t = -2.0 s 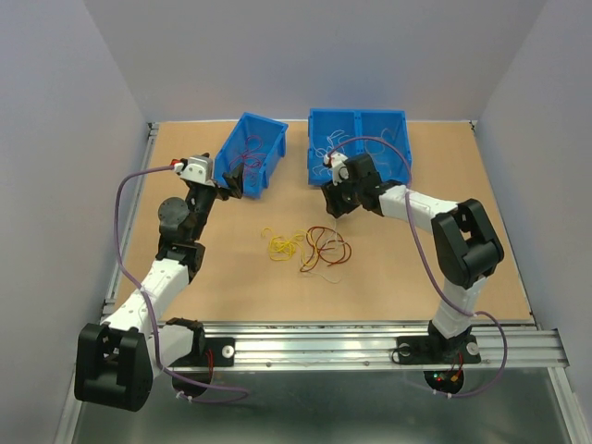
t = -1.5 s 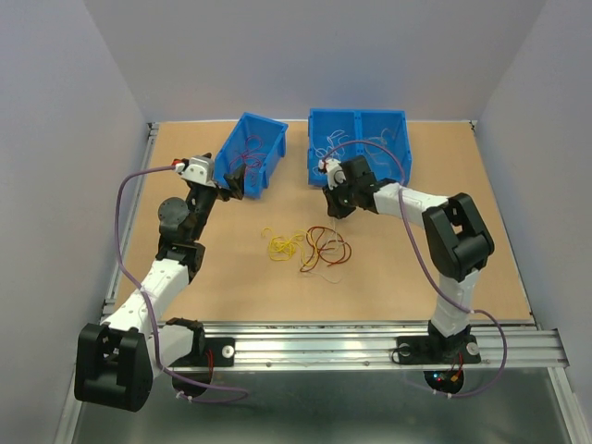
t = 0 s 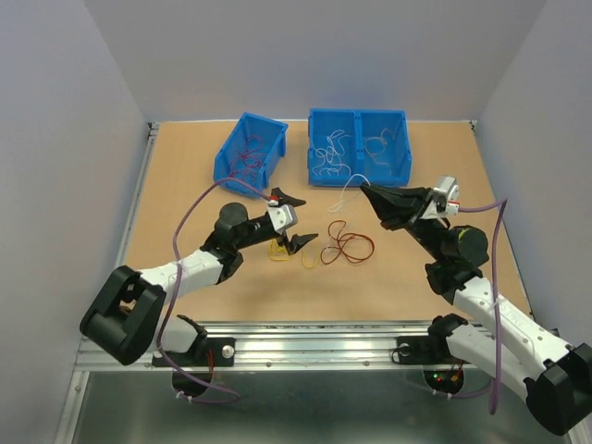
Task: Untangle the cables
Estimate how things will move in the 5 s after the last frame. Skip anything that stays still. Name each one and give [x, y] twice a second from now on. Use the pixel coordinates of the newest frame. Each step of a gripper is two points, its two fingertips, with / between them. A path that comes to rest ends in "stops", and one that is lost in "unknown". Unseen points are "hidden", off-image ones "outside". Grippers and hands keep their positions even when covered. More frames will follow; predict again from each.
white cable: [342, 198] [342, 196] [343, 192] [342, 195] [335, 208] [323, 224] [322, 226] [321, 227] [317, 227] [315, 211] [317, 177]
red cable: [348, 244] [348, 244] [348, 244] [348, 244] [332, 241] [316, 239] stops
robot's left gripper: [305, 202]/[317, 232] [317, 210]/[326, 239] [326, 222]/[329, 251] [335, 240]/[335, 240] [323, 211]/[323, 211] [314, 206]/[314, 206] [311, 205]/[311, 205] [311, 205]/[311, 205] [310, 205]/[310, 205] [304, 196]/[306, 199] [270, 168]/[292, 192]
robot's right gripper: [362, 182]/[362, 182] [360, 177]/[360, 177] [359, 176]/[359, 176] [359, 175]/[359, 175] [338, 198]/[338, 198] [319, 214]/[319, 214] [311, 213]/[311, 213] [306, 219]/[306, 213] [300, 225]/[299, 204] [295, 210]/[295, 210] [308, 157]/[308, 157]

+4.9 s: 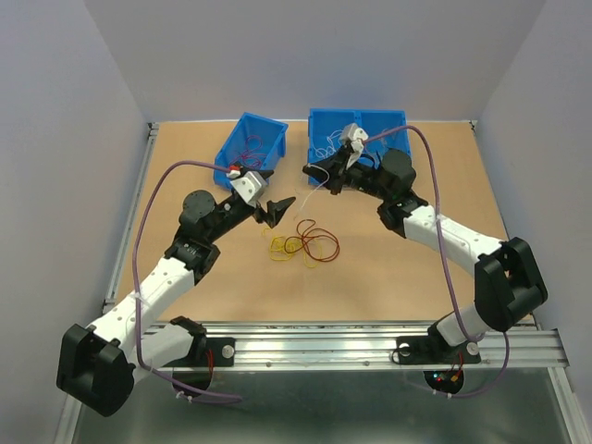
white cable: [313, 187] [327, 149] [334, 122] [340, 144] [343, 154] [337, 165] stops
robot's right gripper: [302, 168]/[302, 168] [330, 129]/[330, 129] [335, 98]/[335, 98] [339, 102]/[339, 102] [339, 116]/[339, 116] [340, 127]/[350, 127] [348, 134]/[365, 134] [351, 167]/[365, 168] [351, 173]/[360, 174] [354, 177]/[371, 178] [352, 193]/[366, 193]

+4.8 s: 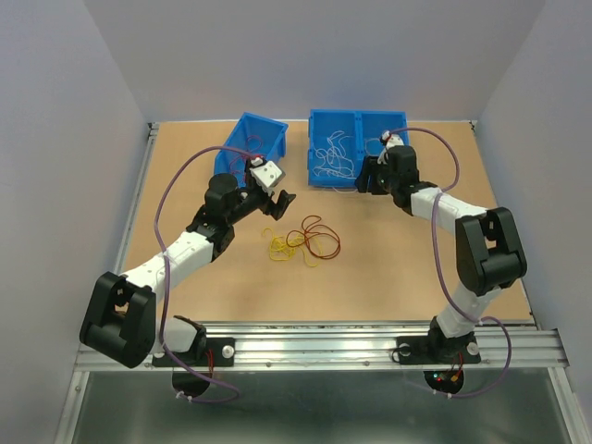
robot's left gripper: [275, 173]/[295, 194] [275, 173]/[295, 195] [275, 173]/[295, 195] [275, 173]/[295, 195] [275, 173]/[295, 195] [276, 174]/[295, 195] [290, 179]/[307, 202] [279, 174]/[300, 196] [268, 164]/[291, 183] stops
robot's right gripper: [354, 183]/[369, 183] [352, 196]/[361, 197] [347, 190]/[357, 191] [348, 184]/[348, 184] [350, 156]/[350, 156] [348, 141]/[354, 141] [340, 163]/[358, 159] [326, 222]/[340, 207] [306, 237]/[315, 215] [301, 234]/[309, 217] [305, 232]/[305, 232]

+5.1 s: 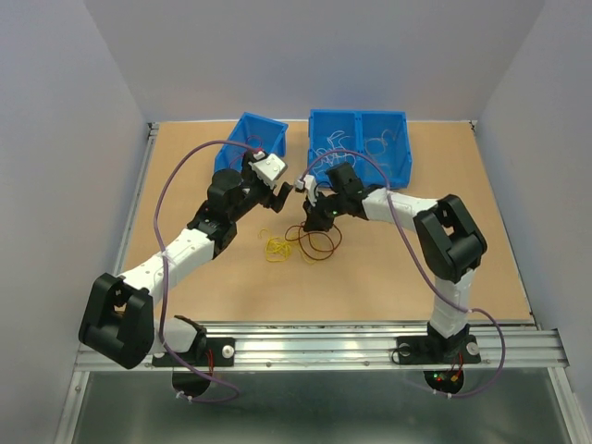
red cable: [314, 241] [315, 220] [329, 200] [331, 206] [331, 206] [332, 206] [335, 205] [324, 196] [262, 158] [254, 155] [250, 159]
robot's left gripper: [270, 166]/[292, 186] [268, 164]/[291, 184] [267, 162]/[289, 182] [291, 185]/[305, 211] [303, 200]/[312, 226] [314, 212]/[322, 236] [325, 209]/[325, 209] [315, 191]/[315, 191] [249, 154]/[249, 154] [237, 126]/[237, 126] [231, 144]/[254, 151]
robot's right gripper: [303, 230]/[303, 230] [312, 214]/[312, 214] [338, 181]/[338, 181] [338, 179]/[338, 179] [338, 179]/[338, 179] [338, 179]/[338, 179] [337, 180]/[337, 180] [332, 183]/[356, 170] [334, 182]/[361, 169] [333, 183]/[360, 170] [327, 190]/[352, 175]

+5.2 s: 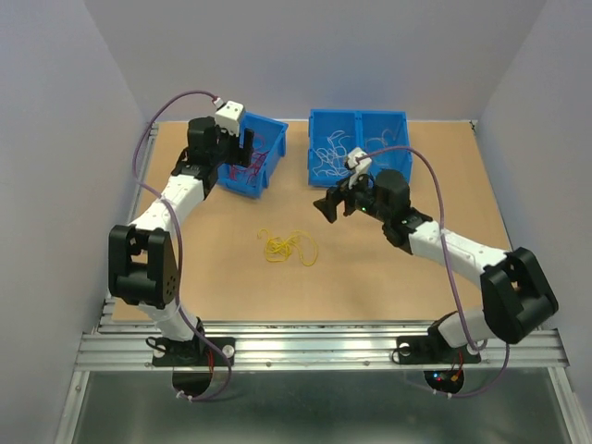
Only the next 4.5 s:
yellow cable: [287, 248] [287, 248] [287, 248] [303, 246] [334, 227] [350, 204] [367, 181] [380, 165] stops
robot's left gripper: [229, 142]/[253, 150] [245, 155]/[268, 166] [246, 152]/[270, 165] [246, 152]/[270, 165] [276, 171]/[293, 192] [282, 175]/[298, 199] [281, 173]/[297, 197] [280, 171]/[296, 195] [264, 162]/[286, 182] [216, 154]/[249, 169]
robot's right gripper: [312, 204]/[332, 186] [299, 244]/[310, 223] [304, 247]/[312, 234] [314, 240]/[314, 240] [345, 215]/[345, 215] [372, 182]/[372, 182] [417, 117]/[417, 117] [391, 123]/[415, 128] [403, 139]/[436, 142] [419, 170]/[453, 168]

